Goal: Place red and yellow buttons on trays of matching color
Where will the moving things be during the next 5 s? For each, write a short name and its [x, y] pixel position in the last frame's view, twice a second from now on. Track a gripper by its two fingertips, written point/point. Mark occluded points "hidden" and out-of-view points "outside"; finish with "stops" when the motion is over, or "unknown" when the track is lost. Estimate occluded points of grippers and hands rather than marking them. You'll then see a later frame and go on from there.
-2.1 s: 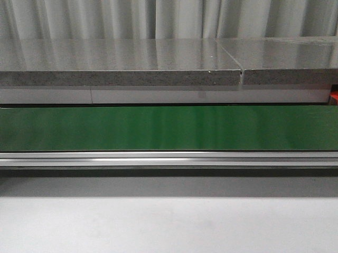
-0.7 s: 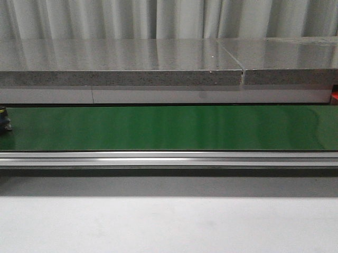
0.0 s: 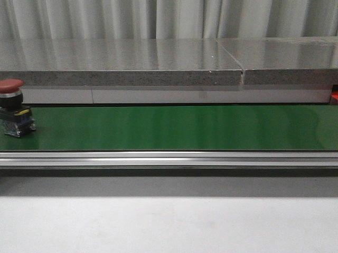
red mushroom push button: [15, 108] [33, 108] [54, 108] [75, 108] [95, 108] [115, 108] [135, 108] [155, 108] [174, 108] [194, 108] [214, 108]
yellow mushroom push button: hidden hidden hidden hidden hidden hidden hidden hidden [0, 109] [7, 108] [22, 107]

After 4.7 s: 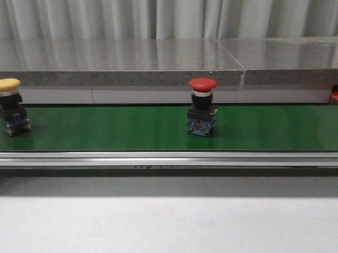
red mushroom push button: [202, 108] [222, 108] [242, 107] [264, 107] [285, 106] [305, 106] [322, 106] hidden hidden hidden hidden
yellow mushroom push button: [12, 108] [29, 107] [48, 107] [68, 107] [88, 106] [107, 106] [127, 106] [145, 106] [164, 106] [184, 106] [204, 106]

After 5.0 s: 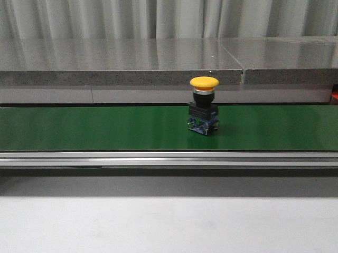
yellow mushroom push button: [204, 106] [223, 105] [243, 105] [262, 105] [282, 105] [304, 105] [325, 105] [337, 104] hidden hidden hidden
black robot gripper: outside outside outside outside outside outside [325, 87]/[336, 84] [321, 103]/[337, 100] outside outside outside

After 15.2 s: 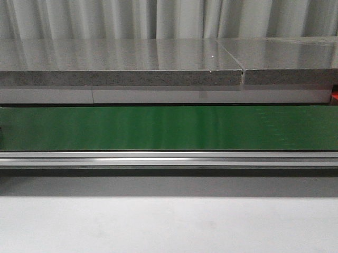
red mushroom push button: hidden [1, 108] [14, 106] [32, 106] [53, 106] [74, 106] [94, 106] [112, 106] [130, 106] [148, 106] [168, 105]

